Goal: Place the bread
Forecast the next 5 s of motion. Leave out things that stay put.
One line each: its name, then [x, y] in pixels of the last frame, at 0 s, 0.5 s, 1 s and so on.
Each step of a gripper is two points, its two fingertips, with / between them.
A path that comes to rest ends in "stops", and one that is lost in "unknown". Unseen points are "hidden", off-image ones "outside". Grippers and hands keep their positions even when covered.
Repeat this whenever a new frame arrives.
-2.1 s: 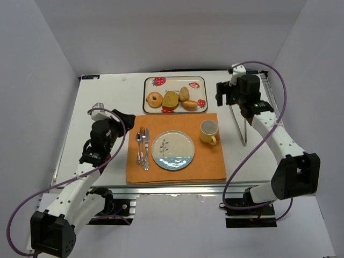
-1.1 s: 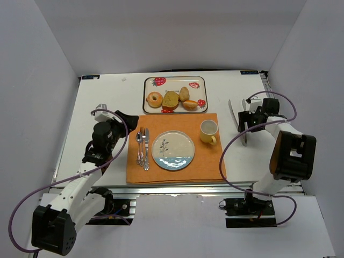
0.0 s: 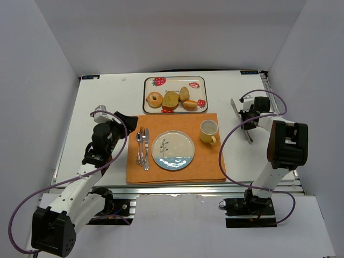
metal tongs: [242, 121] [223, 101] [196, 100] [180, 101] [175, 102] [173, 103] [175, 104] stops
robot's left gripper: [127, 123]/[137, 117] [127, 122]/[136, 117] [125, 122]/[134, 116] [124, 123]/[133, 117] [122, 124]/[132, 118] stops
robot's right gripper: [243, 127]/[243, 127] [222, 97]/[223, 96] [193, 103]/[195, 102] [182, 106]/[184, 104] [175, 107]/[177, 103] [177, 108]/[179, 103] [175, 110]/[177, 103] [175, 108]/[176, 102] [175, 110]/[177, 103] [176, 111]/[177, 105] [175, 109]/[176, 106]

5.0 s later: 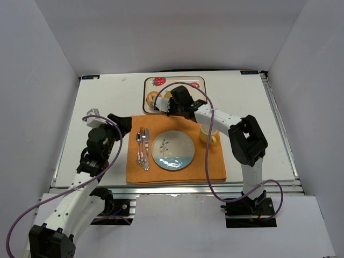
metal tongs: [174, 106] [173, 105] [185, 139] [189, 149] [190, 151] [189, 150] [185, 137] [185, 110] [185, 110] [184, 109] [183, 108]
bagel: [154, 99] [151, 97] [163, 135] [167, 146] [167, 148] [167, 151] stops
robot's right gripper: [175, 109]/[176, 106] [175, 108]/[175, 105] [194, 142]/[194, 138] [198, 153]/[198, 148] [199, 155]/[199, 148] [198, 156]/[198, 148] [192, 140]/[192, 133] [188, 113]/[189, 107] [189, 113]/[190, 107] [189, 114]/[190, 109] [188, 110]/[189, 108]

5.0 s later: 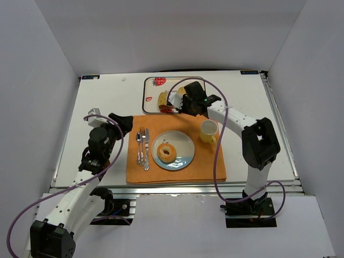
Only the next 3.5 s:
metal tongs: [183, 108] [186, 127] [190, 146] [192, 153] [191, 151] [197, 133] [221, 112] [245, 123]
bread slice: [166, 100] [163, 117] [166, 139] [167, 148] stops
robot's left gripper: [121, 123]/[131, 116] [121, 123]/[131, 116] [122, 124]/[132, 117] [122, 123]/[132, 117] [122, 123]/[132, 117] [122, 123]/[132, 117] [128, 120]/[128, 120] [125, 126]/[134, 120]
robot's right gripper: [188, 110]/[189, 108] [197, 127]/[197, 124] [202, 148]/[202, 145] [203, 156]/[203, 150] [204, 156]/[203, 149] [202, 143]/[202, 139] [229, 104]/[231, 103] [240, 133]/[247, 132]

